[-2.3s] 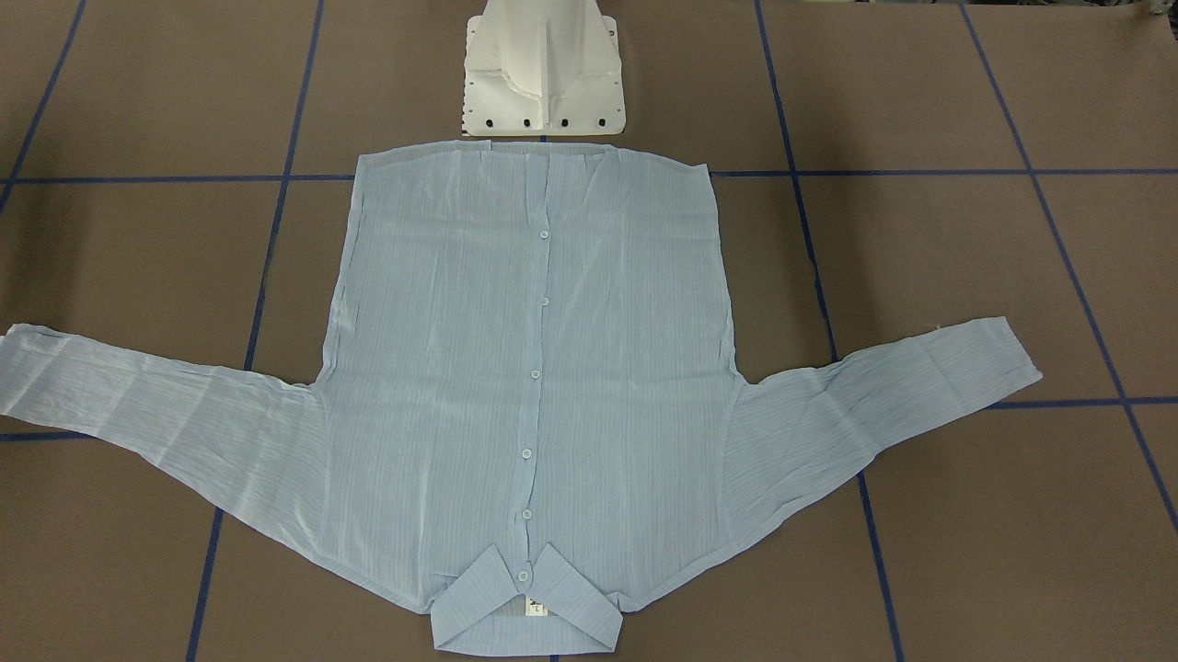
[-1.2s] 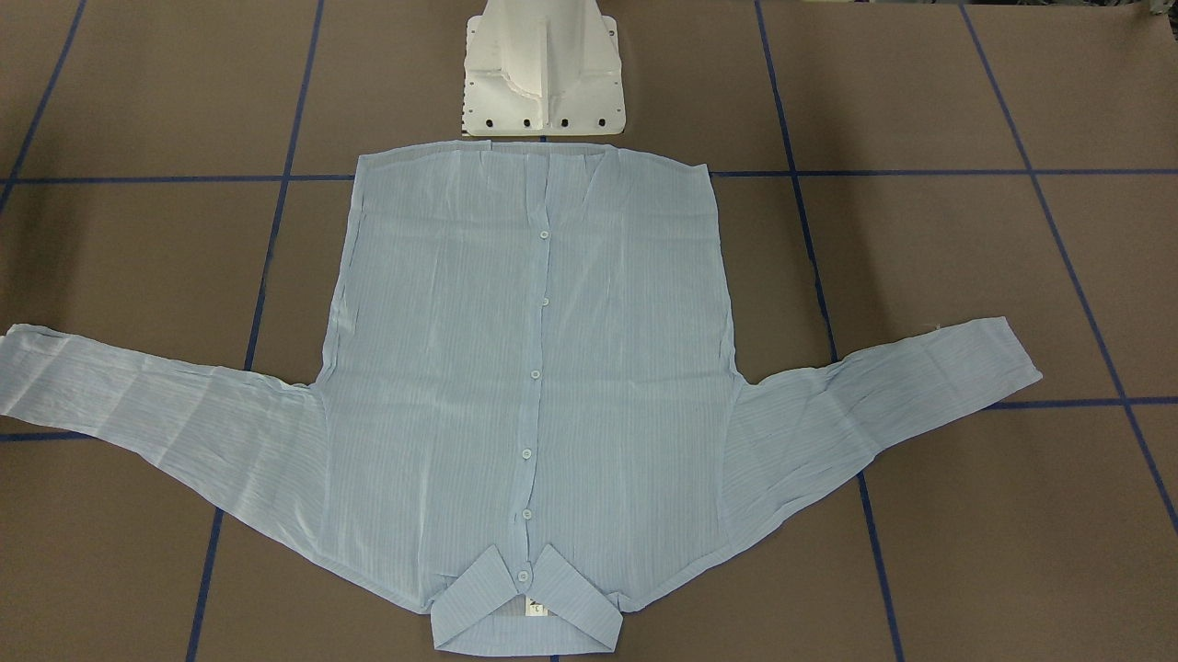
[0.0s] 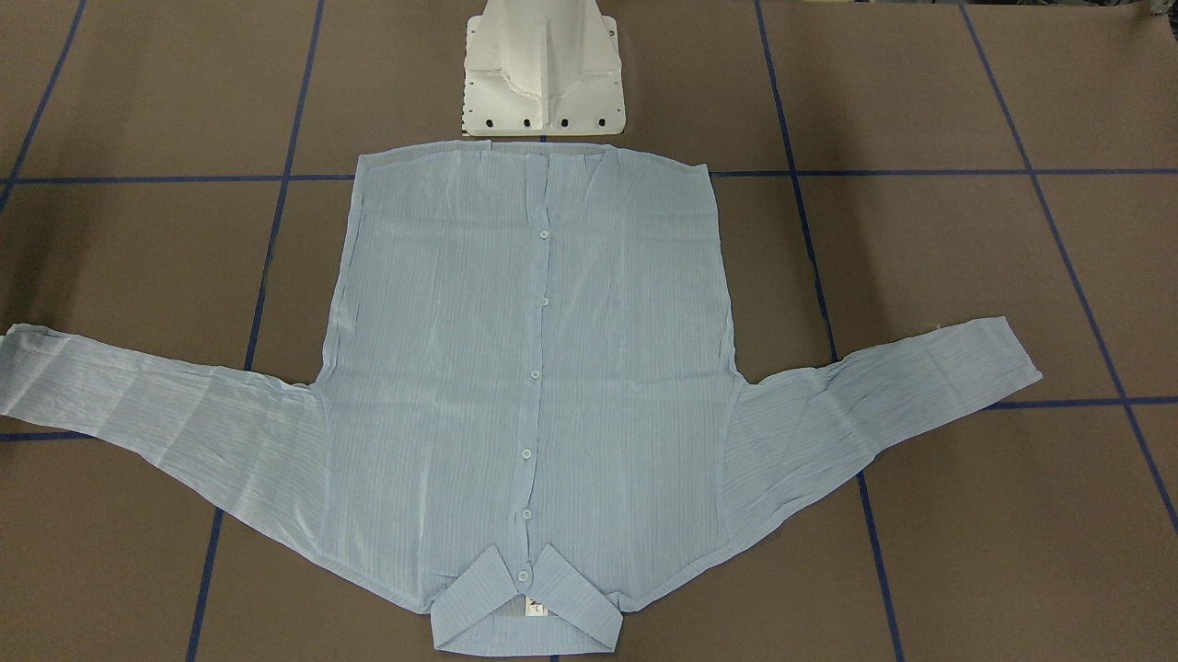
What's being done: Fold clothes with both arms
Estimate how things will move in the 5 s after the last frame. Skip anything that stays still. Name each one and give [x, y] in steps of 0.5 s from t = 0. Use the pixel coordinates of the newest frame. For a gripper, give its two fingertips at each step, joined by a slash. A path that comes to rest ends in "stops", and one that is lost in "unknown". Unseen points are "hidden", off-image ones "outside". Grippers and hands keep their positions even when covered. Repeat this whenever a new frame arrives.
light blue button-up shirt: [528, 393] [528, 393] [528, 393] [528, 393] [528, 393] [538, 393] [553, 393] [563, 393] stops
robot's left gripper: outside outside outside outside outside outside outside outside outside outside/[1174, 203] [1169, 298]/[1107, 282]
robot's right gripper: outside outside outside outside outside [57, 380]/[56, 380] [277, 382]/[276, 381] [492, 409]/[492, 409] [580, 439]/[580, 439] [610, 435]/[607, 433] [660, 421]/[606, 396]

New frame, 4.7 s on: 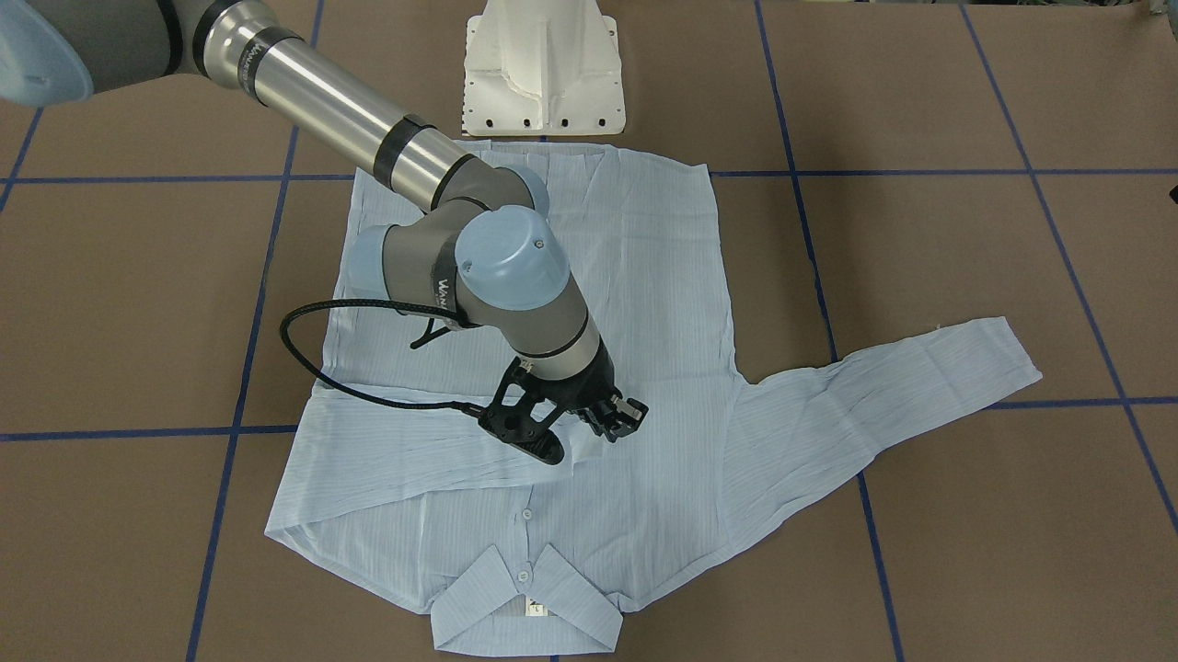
light blue button-up shirt: [569, 393] [569, 393] [569, 393] [569, 393] [569, 393] [569, 393] [569, 393] [569, 393] [564, 394] [551, 395] [535, 395]
robot's left gripper: outside/[1153, 222] [1159, 327]/[1099, 312] [1100, 371]/[1045, 364] [1061, 372]/[1014, 366] [1048, 370]/[1004, 364] [1042, 370]/[1002, 364] [1036, 370]/[1007, 366] [1021, 370]/[1016, 369] [993, 371]/[992, 371] [859, 348]/[859, 348] [576, 314]/[575, 314]
robot's right gripper: [631, 432]/[606, 420] [652, 410]/[594, 383] [585, 376]/[530, 350] [567, 376]/[514, 350] [566, 376]/[512, 351] [565, 377]/[512, 351] [565, 378]/[512, 352] [565, 378]/[511, 352] [541, 383]/[488, 355] [366, 392]/[315, 366] [204, 402]/[155, 379]

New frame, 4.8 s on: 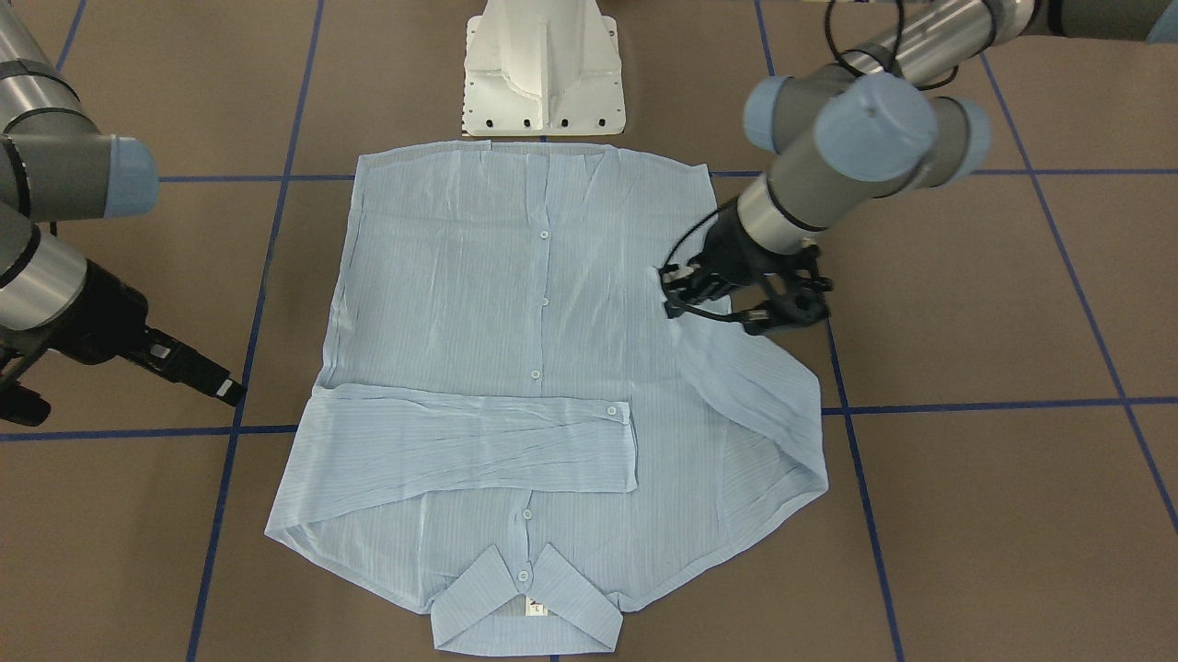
robot's left gripper: [688, 315]/[688, 315] [471, 330]/[470, 331] [424, 312]/[391, 316] [480, 266]/[412, 265] [626, 245]/[569, 235] [736, 208]/[684, 194] [743, 204]/[691, 189] stops
robot's right gripper: [250, 398]/[199, 375] [174, 406]/[125, 382] [188, 390]/[138, 367] [283, 297]/[234, 278] [341, 227]/[302, 203] [362, 197]/[326, 171] [370, 172]/[334, 146] [378, 161]/[348, 139] [375, 167]/[347, 147] [373, 168]/[359, 157] [368, 163]/[368, 162]

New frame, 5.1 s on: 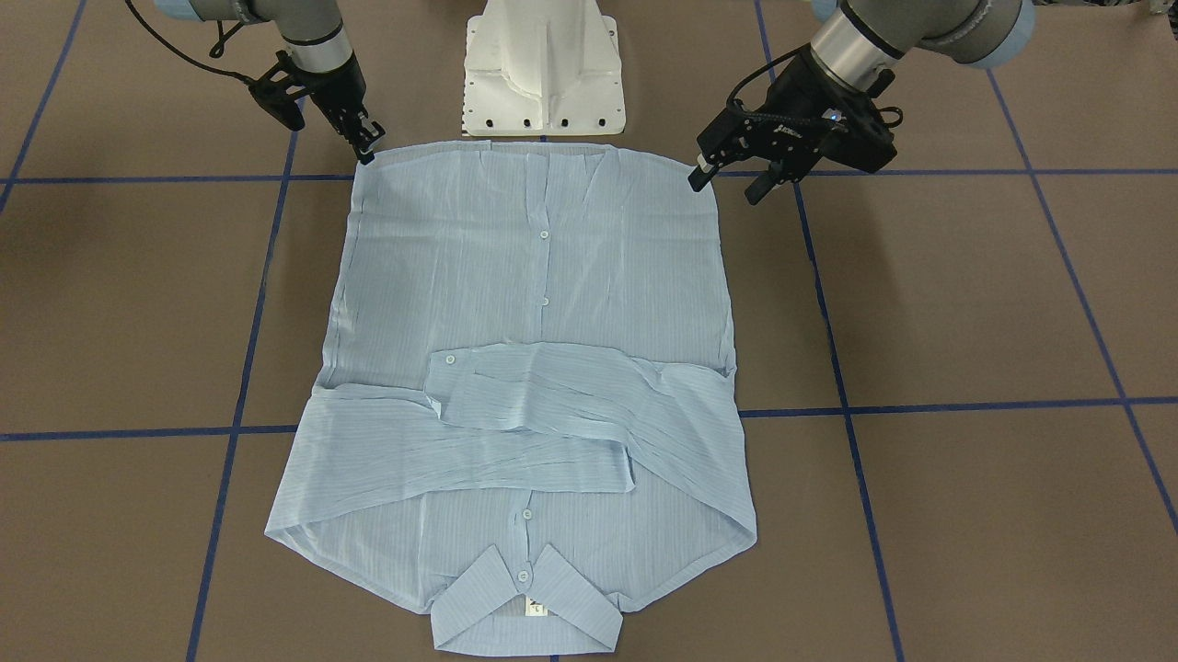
robot's left gripper: [745, 201]/[694, 187] [718, 172]/[670, 170] [713, 149]/[673, 154] [712, 152]/[682, 158] [716, 159]/[688, 165] [710, 165]/[690, 169] [700, 176]/[700, 176] [691, 162]/[691, 162] [705, 163]/[690, 167] [716, 164]/[687, 170] [713, 170]/[690, 175]

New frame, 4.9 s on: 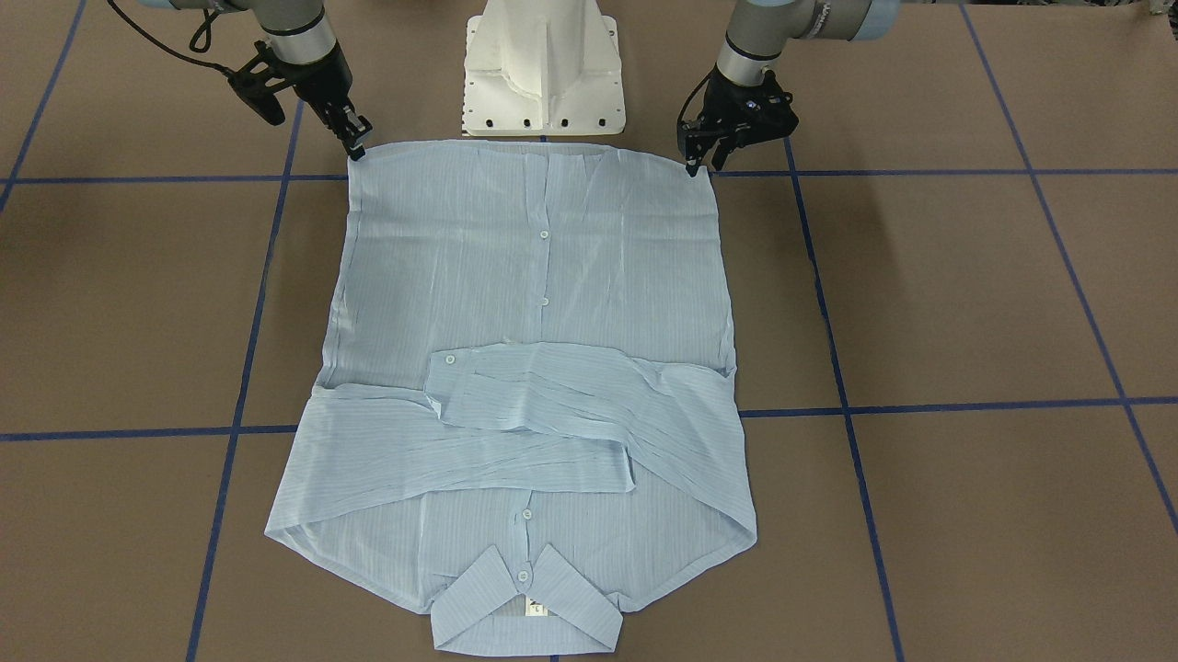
light blue button-up shirt: [525, 393] [525, 393] [523, 392] [520, 388] [518, 379] [516, 371] [517, 394] [519, 424] [521, 455] stops
robot's left gripper: [713, 169]/[690, 174] [711, 173]/[693, 177] [693, 173]/[693, 173] [674, 133]/[674, 133] [674, 97]/[674, 97] [674, 126]/[674, 126] [730, 242]/[730, 242] [745, 374]/[745, 374] [752, 486]/[752, 486] [758, 525]/[758, 525] [757, 523]/[757, 523]
robot's right gripper: [359, 158]/[359, 158] [359, 158]/[359, 158] [358, 159]/[358, 158] [347, 151]/[347, 151] [324, 133]/[324, 133] [304, 167]/[304, 167] [291, 254]/[291, 254] [279, 392]/[279, 391] [291, 506]/[291, 506] [289, 531]/[289, 531] [298, 534]/[289, 526]

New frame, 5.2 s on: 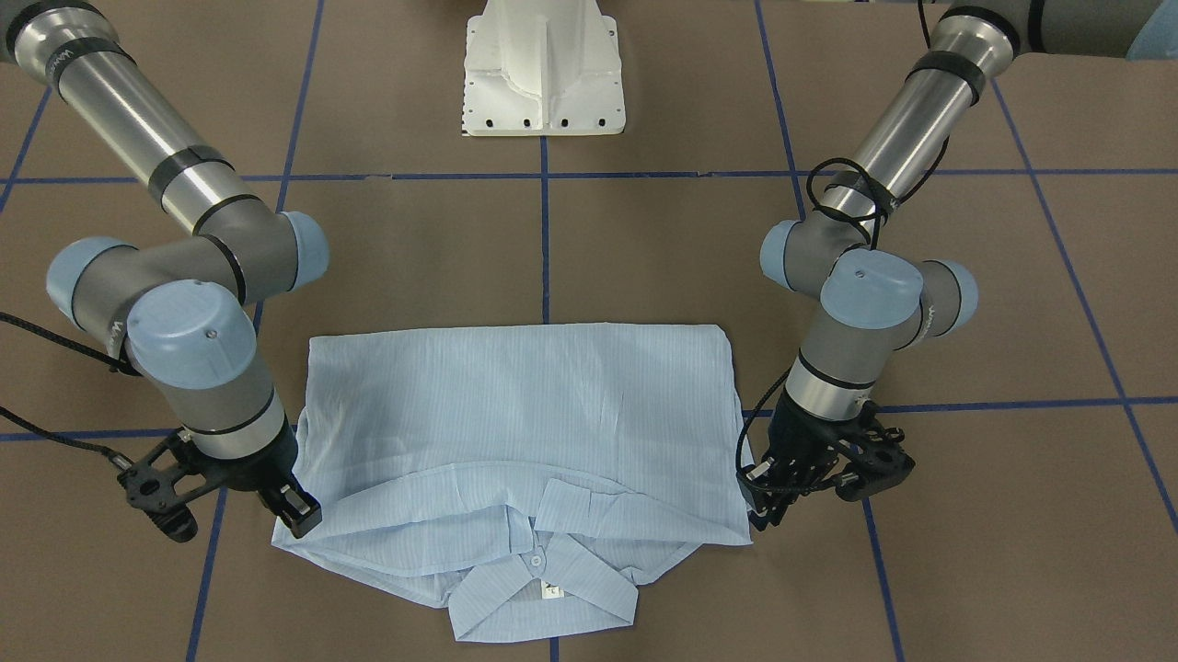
light blue button-up shirt: [521, 463] [521, 463] [521, 463] [521, 463] [521, 463] [521, 463] [487, 405] [458, 340] [448, 288] [444, 263] [444, 263]
robot's left gripper: [766, 521]/[758, 524] [803, 491]/[758, 501] [812, 484]/[767, 494] [819, 480]/[774, 490] [818, 480]/[773, 490] [817, 480]/[772, 490] [809, 467]/[765, 476] [768, 407]/[727, 411] [706, 340]/[667, 340] [652, 262]/[607, 265] [637, 244]/[590, 251]
robot's right gripper: [303, 528]/[278, 503] [293, 416]/[252, 377] [325, 384]/[292, 348] [335, 375]/[302, 339] [334, 369]/[310, 342] [321, 348]/[319, 346] [320, 261]/[320, 261] [351, 129]/[351, 129] [393, 48]/[385, 39] [391, 100]/[360, 59] [365, 232]/[347, 183]

